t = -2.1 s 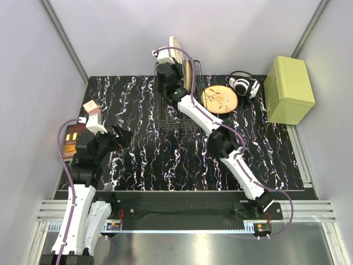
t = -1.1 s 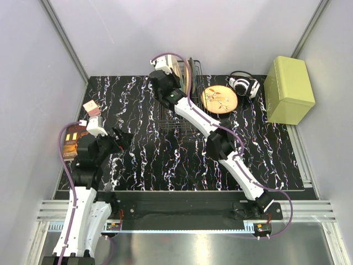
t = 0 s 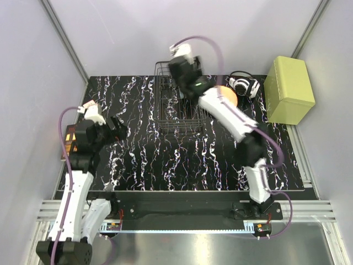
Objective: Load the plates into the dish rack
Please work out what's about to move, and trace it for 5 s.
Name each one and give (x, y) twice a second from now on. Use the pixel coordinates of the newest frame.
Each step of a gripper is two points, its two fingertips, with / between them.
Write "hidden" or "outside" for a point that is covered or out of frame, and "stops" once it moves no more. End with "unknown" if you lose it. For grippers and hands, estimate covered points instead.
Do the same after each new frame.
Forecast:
peach plate with leaf pattern: (219, 99) (219, 99) (219, 99) (219, 99) (220, 100) (238, 128) (243, 150) (245, 160) (245, 160) (229, 157) (198, 159)
robot's left gripper: (108, 131)/(126, 127) (104, 115)/(124, 113) (102, 109)/(121, 108) (100, 109)/(120, 108) (98, 106)/(118, 105) (98, 107)/(118, 105) (100, 123)/(119, 119) (100, 140)/(118, 131) (95, 151)/(109, 139) (87, 141)/(103, 130) (95, 149)/(110, 137)
robot's right gripper: (181, 76)/(198, 72) (234, 89)/(245, 86) (232, 99)/(232, 99) (228, 98)/(228, 98) (228, 109)/(228, 109) (239, 140)/(239, 140) (244, 169)/(244, 169) (239, 152)/(239, 152) (231, 151)/(231, 151) (215, 157)/(215, 157) (180, 163)/(180, 163)

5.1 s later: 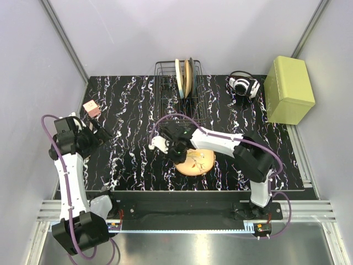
peach plate with leaf pattern: (194, 160) (193, 156) (193, 156) (193, 156) (190, 155) (187, 154) (188, 151) (188, 121) (156, 66) hidden (164, 76)
robot's left gripper: (96, 149)/(111, 136) (125, 164)/(136, 153) (155, 159)/(163, 152) (168, 158)/(173, 153) (172, 159)/(173, 158) (173, 159)/(173, 159) (169, 164)/(178, 160) (134, 134)/(148, 136) (119, 130)/(134, 130) (124, 145)/(136, 142) (124, 144)/(137, 141)
robot's right gripper: (177, 165)/(177, 163) (210, 116)/(221, 120) (215, 144)/(223, 154) (203, 151)/(210, 159) (198, 153)/(202, 159) (194, 154)/(197, 158) (195, 158)/(197, 159) (195, 121)/(198, 121) (161, 71)/(165, 69) (164, 74)/(168, 73) (165, 77)/(169, 76)

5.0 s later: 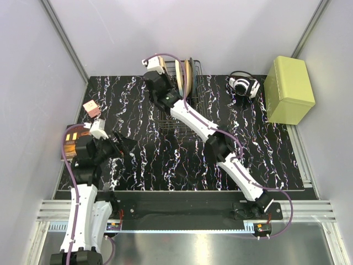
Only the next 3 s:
peach plate with leaf pattern: (164, 76) (171, 69) (173, 74) (173, 79) (177, 80) stops
robot's left gripper: (124, 144)/(137, 141) (124, 143)/(137, 140) (124, 142)/(137, 140) (125, 142)/(138, 140) (126, 143)/(139, 141) (120, 140)/(136, 139) (103, 112)/(123, 114)
robot's right gripper: (165, 76)/(169, 75) (173, 72)/(177, 71) (175, 75)/(178, 74) (175, 80)/(178, 79) (176, 79)/(183, 77) (173, 73)/(184, 70) (207, 61)/(230, 58)

